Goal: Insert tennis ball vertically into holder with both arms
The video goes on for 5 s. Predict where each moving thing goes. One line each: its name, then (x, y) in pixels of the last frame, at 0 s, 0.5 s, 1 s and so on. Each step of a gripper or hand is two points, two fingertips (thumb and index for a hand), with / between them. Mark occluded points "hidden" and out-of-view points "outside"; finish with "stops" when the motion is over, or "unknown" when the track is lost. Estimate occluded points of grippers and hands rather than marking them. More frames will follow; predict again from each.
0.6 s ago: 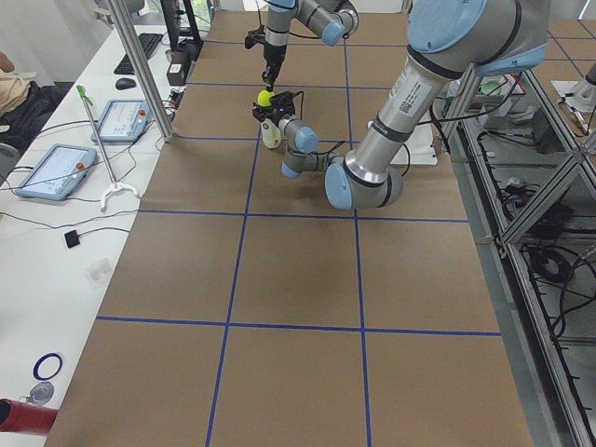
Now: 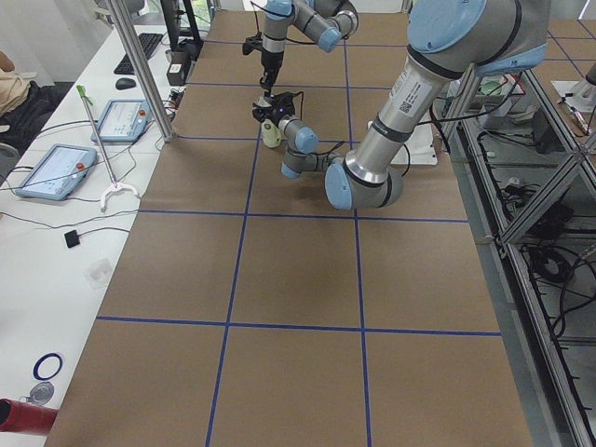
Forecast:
human hand on the left: outside outside outside outside outside (71, 75)/(74, 81) (71, 75)/(74, 81) (72, 75)/(75, 81) (62, 75)/(66, 81) (44, 75)/(49, 82) (36, 77)/(42, 83)
robot's left gripper: (255, 104)/(274, 97) (255, 104)/(274, 97) (254, 97)/(273, 90) (245, 89)/(265, 82) (218, 106)/(240, 101) (189, 148)/(215, 142) (165, 201)/(193, 189) (150, 268)/(180, 252) (155, 309)/(184, 290) (165, 326)/(192, 299) (202, 334)/(220, 302)
robot's right gripper: (267, 96)/(267, 96) (266, 91)/(266, 91) (258, 81)/(266, 74) (245, 62)/(254, 54) (236, 35)/(242, 26) (251, 8)/outside outside outside stops

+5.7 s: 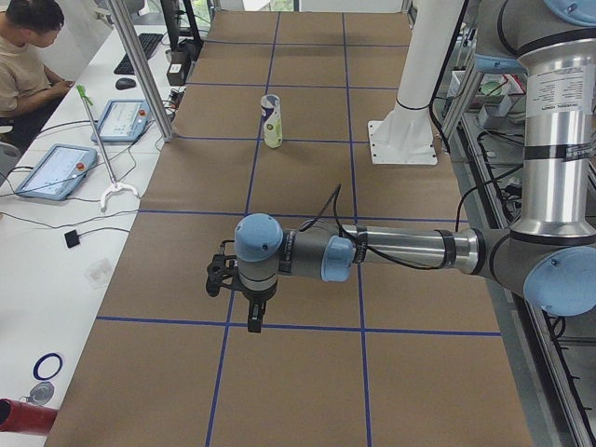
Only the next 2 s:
human hand on the left: (68, 83)/(74, 86) (70, 72)/(76, 74) (69, 65)/(76, 67) (62, 67)/(68, 71) (56, 68)/(62, 74)
human hand on the right: (65, 80)/(72, 83) (66, 68)/(73, 70) (61, 55)/(66, 55) (37, 41)/(39, 37) (21, 30)/(19, 24)
robot's left gripper: (256, 325)/(262, 291) (260, 337)/(269, 303) (263, 343)/(272, 309) stops

